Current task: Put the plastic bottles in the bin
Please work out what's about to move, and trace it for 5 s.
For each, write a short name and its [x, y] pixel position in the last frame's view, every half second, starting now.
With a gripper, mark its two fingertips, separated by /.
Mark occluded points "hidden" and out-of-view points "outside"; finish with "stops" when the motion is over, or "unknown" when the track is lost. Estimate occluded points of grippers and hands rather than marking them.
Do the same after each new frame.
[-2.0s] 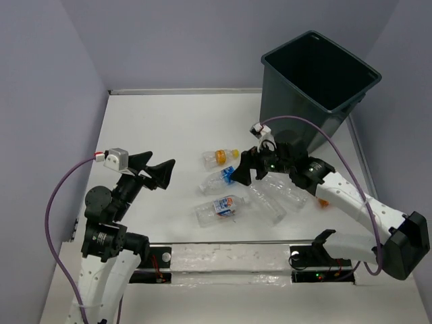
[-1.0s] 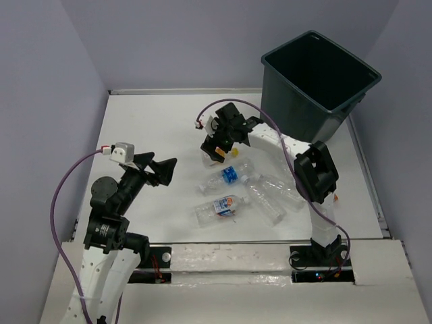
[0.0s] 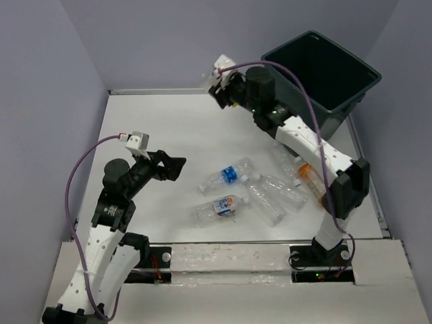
small bottle with yellow cap: [220, 93] [333, 34] hidden hidden hidden hidden hidden hidden hidden hidden hidden
clear bottle with blue label: [227, 176] [227, 176] [227, 176] [227, 176] [225, 153] [229, 144] [236, 122] [308, 38] [318, 68] hidden hidden
robot's left gripper: [166, 153]/[186, 158] [198, 161]/[218, 168] [214, 164]/[232, 178] [210, 175]/[225, 189] [208, 158]/[224, 168] [213, 153]/[230, 162] [214, 153]/[234, 166] [204, 177]/[224, 187] [211, 189]/[229, 205] [215, 199]/[229, 217] [209, 201]/[221, 216]
robot's right gripper: [211, 90]/[222, 77] [327, 24]/[346, 25] [324, 52]/[349, 58] [293, 103]/[310, 104] [256, 126]/[270, 123] [237, 135]/[247, 133] [231, 123]/[239, 121] outside/[350, 0] [317, 47]/[346, 51] [313, 63]/[339, 64] [295, 96]/[314, 93]

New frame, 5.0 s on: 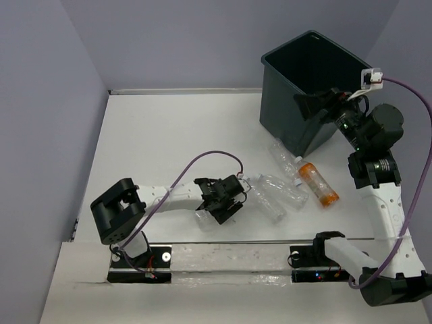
clear bottle with blue, white and orange label: [221, 209] [226, 175] [226, 169] [227, 159] [303, 42] [309, 93] hidden hidden hidden hidden hidden
clear unlabelled bottle: [265, 200] [265, 200] [265, 200] [265, 200] [265, 200] [265, 200] [265, 200] [265, 200] [254, 196] [249, 144] [290, 96]
robot's left gripper: [209, 202]/[221, 218] [217, 173]/[233, 185] [221, 168]/[237, 179] [214, 164]/[237, 176] [208, 177]/[230, 183] [224, 192]/[245, 196] [196, 168]/[217, 171] [172, 161]/[196, 164] [175, 164]/[200, 168] [189, 170]/[212, 173] [231, 189]/[252, 189]
robot's right gripper: [296, 93]/[315, 91] [258, 136]/[268, 134] [227, 155]/[239, 152] [228, 149]/[238, 146] [304, 28]/[325, 31] [311, 47]/[341, 49] [250, 143]/[268, 136] [252, 193]/[269, 188] [245, 199]/[260, 193] [242, 117]/[255, 113] [330, 31]/[356, 36]

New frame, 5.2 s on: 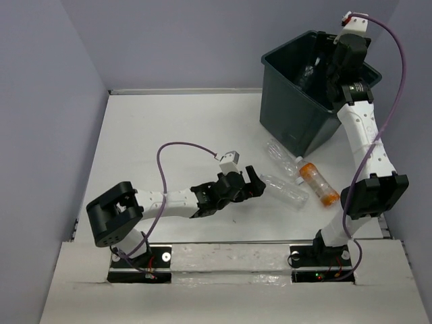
clear unlabelled bottle: [306, 77] [298, 85] stops
clear unlabelled bottle: [283, 190] [283, 190] [285, 190] [263, 192] [239, 186] [231, 173] [232, 144] [287, 73] [338, 24] hidden hidden
robot's left gripper: [244, 188]/[264, 185] [258, 193]/[275, 184] [264, 186]/[281, 177] [248, 183]/[261, 176] [222, 182]/[236, 176] [219, 178]/[232, 173] [212, 165]/[226, 161] [189, 162]/[207, 159] [183, 162]/[203, 165] [166, 160]/[189, 164] [155, 161]/[179, 163]
robot's right gripper: [319, 48]/[347, 53] [302, 81]/[328, 84] [269, 140]/[290, 138] [273, 157]/[292, 155] [255, 182]/[271, 179] [236, 196]/[252, 191] [235, 180]/[246, 175] [274, 83]/[296, 81] [317, 74]/[345, 77] [283, 93]/[306, 90] [265, 154]/[286, 146]

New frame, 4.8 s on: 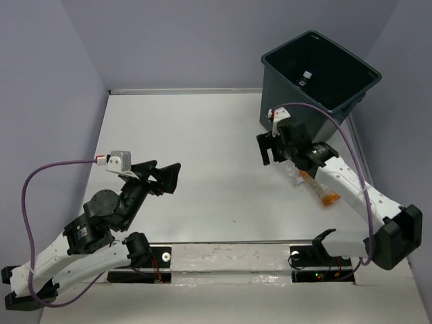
clear unlabelled bottle: [283, 161] [283, 161] [277, 166] [268, 90] hidden hidden hidden hidden hidden hidden hidden
orange bottle with white cap: [318, 182] [318, 182] [318, 182] [318, 182] [318, 182] [318, 182] [318, 182] [319, 182] [317, 181] [291, 187] [257, 158]
robot's left gripper: [158, 160]/[182, 163] [153, 161]/[177, 163] [152, 160]/[177, 162] [169, 158]/[192, 161] [237, 181]/[256, 186] [293, 189]/[313, 196] [297, 179]/[320, 180] [298, 178]/[320, 177] [299, 176]/[320, 173] [283, 182]/[292, 180] [248, 153]/[258, 152]
robot's right gripper: [263, 152]/[285, 145] [265, 156]/[285, 148] [264, 156]/[274, 151] [262, 78]/[278, 74] [304, 35]/[335, 35] [314, 73]/[343, 73] [296, 116]/[319, 113] [296, 134]/[315, 125] [288, 142]/[304, 131] [287, 144]/[303, 133] [297, 148]/[313, 140]

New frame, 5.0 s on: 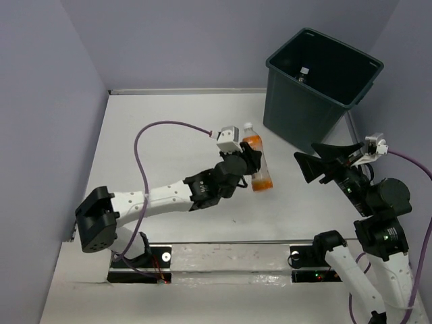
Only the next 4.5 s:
orange bottle with white cap: [257, 159] [272, 61] [280, 94] [272, 128] [277, 140] [287, 123] [320, 68] [331, 48] [303, 79] [310, 81]
robot's left gripper: [248, 153]/[258, 152] [262, 56]/[274, 54] [275, 83]/[285, 87] [269, 123]/[276, 129] [276, 133]/[282, 140] [243, 120]/[263, 133] [151, 145]/[177, 145] [161, 154]/[187, 157] [162, 154]/[187, 158] [150, 152]/[175, 156]
robot's right gripper: [297, 148]/[313, 140] [293, 163]/[300, 161] [280, 158]/[296, 148] [275, 159]/[284, 143] [268, 155]/[272, 144] [269, 140]/[271, 138] [315, 65]/[325, 66] [319, 59]/[346, 63] [335, 37]/[365, 44] [288, 145]/[299, 129]

